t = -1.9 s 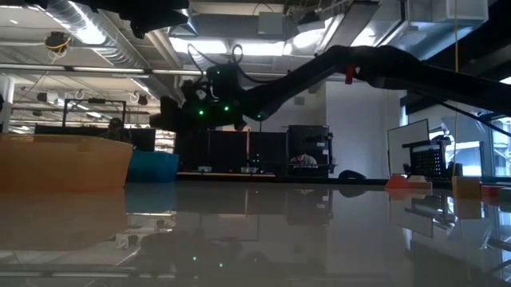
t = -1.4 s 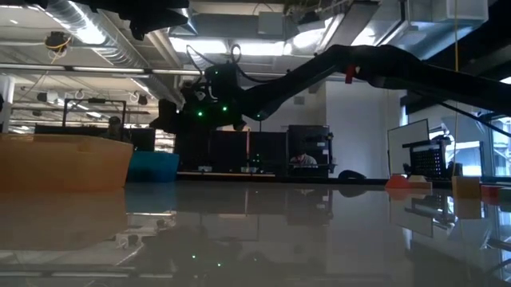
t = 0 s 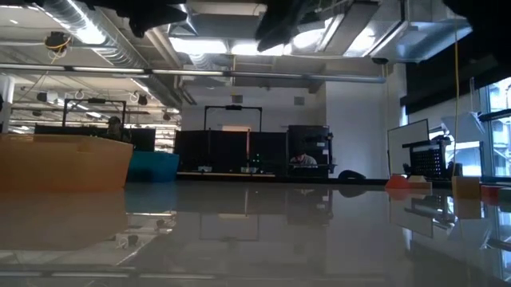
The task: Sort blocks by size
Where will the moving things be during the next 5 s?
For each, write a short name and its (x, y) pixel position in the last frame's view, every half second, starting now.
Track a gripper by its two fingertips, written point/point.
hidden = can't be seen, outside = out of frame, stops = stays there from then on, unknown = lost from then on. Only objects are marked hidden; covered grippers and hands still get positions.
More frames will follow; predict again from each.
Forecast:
yellow-green block: hidden hidden hidden hidden hidden hidden hidden (506, 194) (414, 188) (410, 188) (406, 188)
robot's left gripper: (187, 16)/(187, 1) (190, 24)/(189, 11) (193, 28)/(192, 16) (193, 28)/(192, 16) (193, 29)/(192, 17) (193, 30)/(192, 16) stops
robot's right gripper: (257, 37)/(257, 51) (300, 8)/(300, 20) (370, 53)/(371, 61) (440, 113)/(449, 117) outside outside outside outside (406, 142)/(409, 144) (403, 182)/(420, 179) (398, 190)/(408, 188)

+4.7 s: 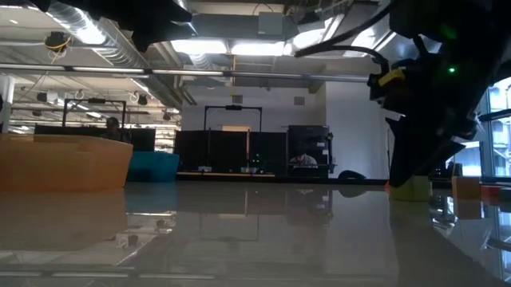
yellow-green block: (410, 188) (404, 187) (332, 138) (268, 111) (223, 108) (189, 113) (159, 119) hidden hidden hidden hidden
robot's left gripper: (192, 35)/(192, 21) (192, 34)/(192, 20) (192, 33)/(193, 17) (196, 20)/(196, 3) (197, 9)/outside (198, 6)/outside (198, 7)/outside (198, 7)/outside (198, 8)/outside (197, 15)/outside (196, 17)/(196, 2)
robot's right gripper: (394, 187)/(410, 184) (397, 193)/(404, 190) (329, 132)/(333, 131) (254, 105)/(260, 108) (219, 104)/(224, 109) (172, 104)/(179, 107) (151, 112)/(158, 115) (155, 110)/(164, 113) (155, 109)/(169, 112) (210, 87)/(219, 90) (267, 62)/(269, 70)

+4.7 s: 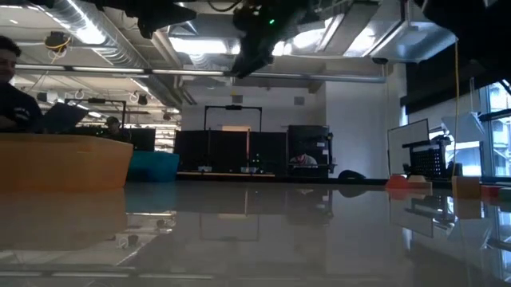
robot's right gripper: (234, 75)/(240, 79) (283, 57)/(285, 64) (309, 51)/(309, 55) (388, 77)/(392, 80) (463, 118)/(477, 123) outside outside outside outside outside outside

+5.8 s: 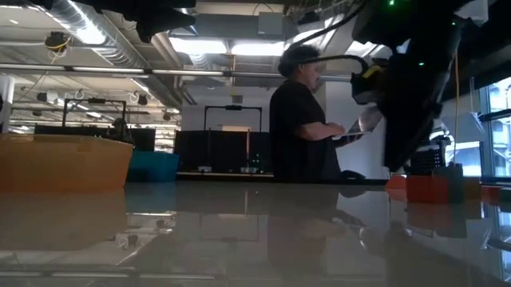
red-orange block: (427, 189) (427, 189) (436, 185) (430, 174) (342, 140) (255, 107) (221, 113) (180, 108) hidden hidden hidden
teal triangular block: (450, 184) (458, 186) (466, 187) (473, 188) stops
robot's left gripper: (195, 21)/(196, 6) (196, 21)/(196, 6) (196, 21)/(196, 6) (196, 20)/(196, 5) (198, 5)/outside stops
robot's right gripper: (390, 167)/(395, 173) (429, 180)/(423, 182) (438, 211)/(435, 207) (432, 170)/(425, 174) (304, 118)/(304, 123) (245, 115)/(250, 118) (210, 119)/(217, 122) (170, 111)/(178, 114) (153, 110)/(162, 113) (152, 112)/(167, 115) (175, 109)/(192, 109)

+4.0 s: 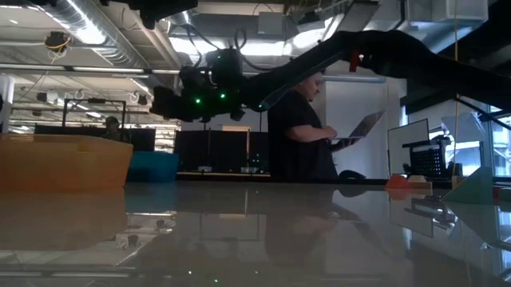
robot's left gripper: (198, 3)/outside (198, 3)/outside (198, 4)/outside (194, 3)/outside (193, 10)/outside stops
robot's right gripper: (153, 110)/(162, 113) (152, 112)/(167, 115) (175, 109)/(192, 109) (205, 103)/(219, 99) (252, 71)/(261, 67) (316, 47)/(321, 50) (409, 62)/(406, 65) outside outside outside outside

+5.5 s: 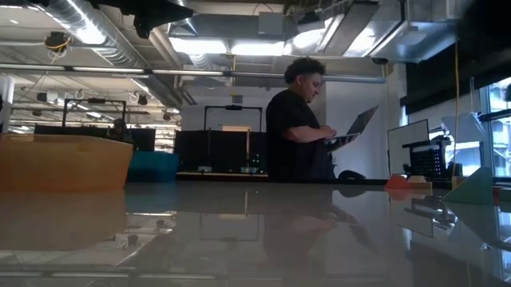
small dark block: hidden (306, 120) (207, 92) (166, 103) (157, 113) hidden hidden hidden hidden hidden hidden
robot's left gripper: (193, 13)/outside outside outside outside outside outside outside outside stops
robot's right gripper: outside (290, 124)/(291, 121) (199, 94)/(206, 98) (162, 107)/(170, 110) (154, 109)/(163, 112) (151, 116)/(165, 121) (169, 73)/(182, 78) (226, 23)/(235, 25) (305, 2)/(306, 12) outside outside/(503, 42)

